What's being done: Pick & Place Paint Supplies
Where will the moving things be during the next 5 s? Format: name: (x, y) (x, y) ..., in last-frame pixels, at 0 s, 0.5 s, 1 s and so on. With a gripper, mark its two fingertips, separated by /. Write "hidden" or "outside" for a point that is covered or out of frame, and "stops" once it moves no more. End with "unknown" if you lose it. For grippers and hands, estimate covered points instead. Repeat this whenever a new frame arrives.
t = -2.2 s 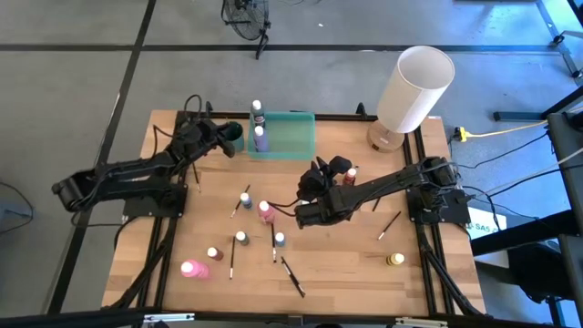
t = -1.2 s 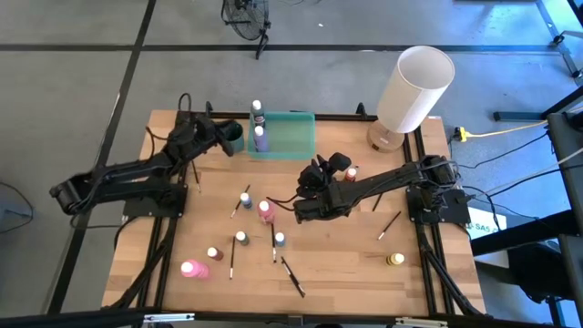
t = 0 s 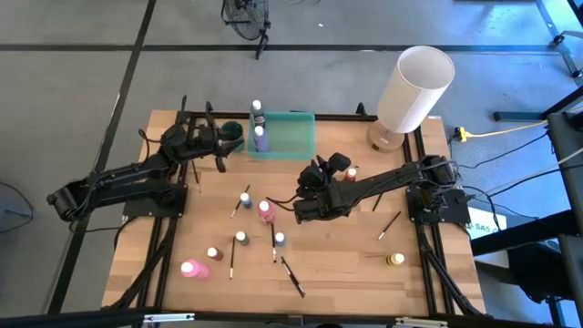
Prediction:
robot's left gripper: (243, 134)/(244, 140) (245, 136)/(247, 148) (248, 146)/(247, 158) (252, 162)/(247, 175) (244, 171)/(243, 185) (232, 187)/(231, 200) (235, 190)/(235, 203) (239, 195)/(240, 208) (243, 193)/(244, 206) stops

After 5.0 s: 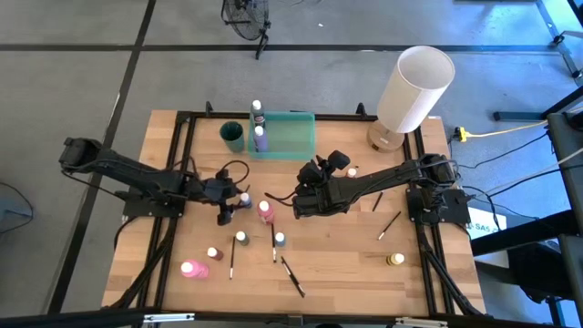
thin black paintbrush: (240, 201) (240, 201) (240, 201) (240, 201) hidden hidden (211, 185) stops
robot's left gripper: (244, 194)/(244, 207) (247, 196)/(248, 208) (247, 197)/(248, 208) (247, 200)/(248, 206) (243, 197)/(244, 203) (238, 181)/(238, 188) (236, 178)/(236, 185) (238, 176)/(238, 183) stops
robot's right gripper: (313, 159)/(317, 155) (313, 159)/(317, 155) (313, 159)/(317, 155) (313, 159)/(317, 155) (309, 163)/(313, 158) (294, 181)/(297, 177) (276, 186)/(278, 181) (262, 195)/(265, 184) (259, 194)/(263, 182) (259, 193)/(261, 181) (261, 199)/(262, 187)

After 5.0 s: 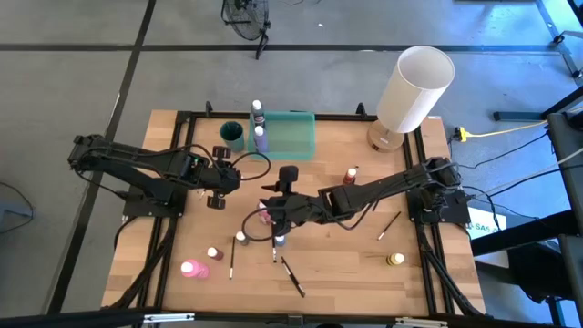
robot's left gripper: (236, 173)/(235, 180) (236, 173)/(235, 180) (240, 170)/(239, 177) (247, 170)/(245, 178) stops
robot's right gripper: (261, 199)/(262, 187) (262, 197)/(268, 175) (257, 193)/(264, 168) (254, 203)/(257, 177) (251, 197)/(255, 171) (250, 192)/(254, 167) (248, 190)/(251, 168) (247, 188)/(250, 169) (248, 182)/(251, 167) (249, 178)/(250, 171) (249, 180)/(250, 172)

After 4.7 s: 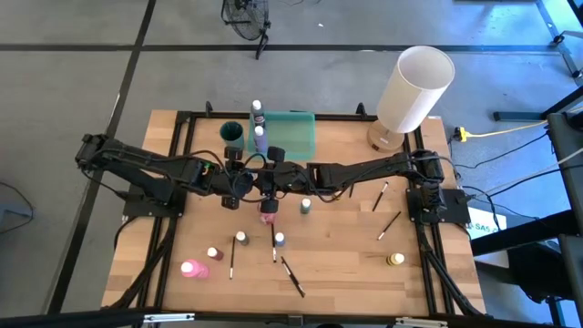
robot's left gripper: (250, 171)/(249, 178) (250, 171)/(249, 179) (252, 169)/(251, 180) (252, 165)/(251, 178) (238, 148)/(239, 160) (230, 147)/(232, 159) (228, 155)/(229, 167) (234, 167)/(236, 178) (240, 174)/(242, 186) (247, 178)/(248, 190) (258, 185)/(258, 197)
robot's right gripper: (249, 178)/(250, 171) (249, 180)/(250, 172) (249, 180)/(250, 172) (252, 178)/(253, 170) (273, 171)/(275, 164) (311, 145)/(314, 139) (314, 102)/(318, 96) (292, 114)/(296, 109) (296, 117)/(301, 113) (302, 113)/(307, 111) (303, 117)/(308, 114)

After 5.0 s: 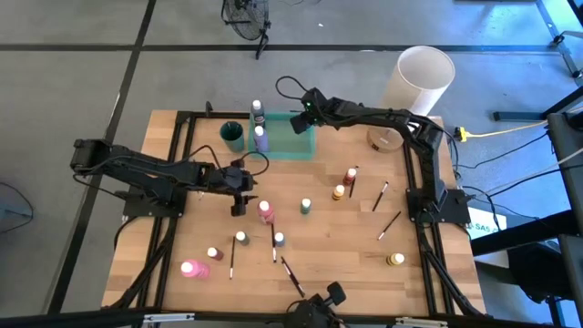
robot's right gripper: (303, 117)/(308, 114) (303, 117)/(308, 115) (301, 120)/(312, 114) (304, 117)/(316, 111) (304, 125)/(317, 117) (313, 177)/(318, 163) (311, 200)/(313, 185) (304, 210)/(305, 195) (305, 211)/(306, 198) stops

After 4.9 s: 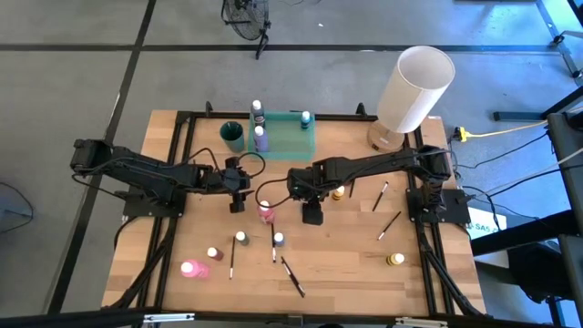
small green paint bottle: (305, 207) (305, 207) hidden hidden hidden hidden hidden hidden hidden (297, 119) (297, 119)
robot's right gripper: (305, 210)/(306, 201) (306, 208)/(307, 202) (307, 186)/(309, 179) (299, 145)/(304, 139) (301, 131)/(305, 127) (305, 128)/(310, 124) stops

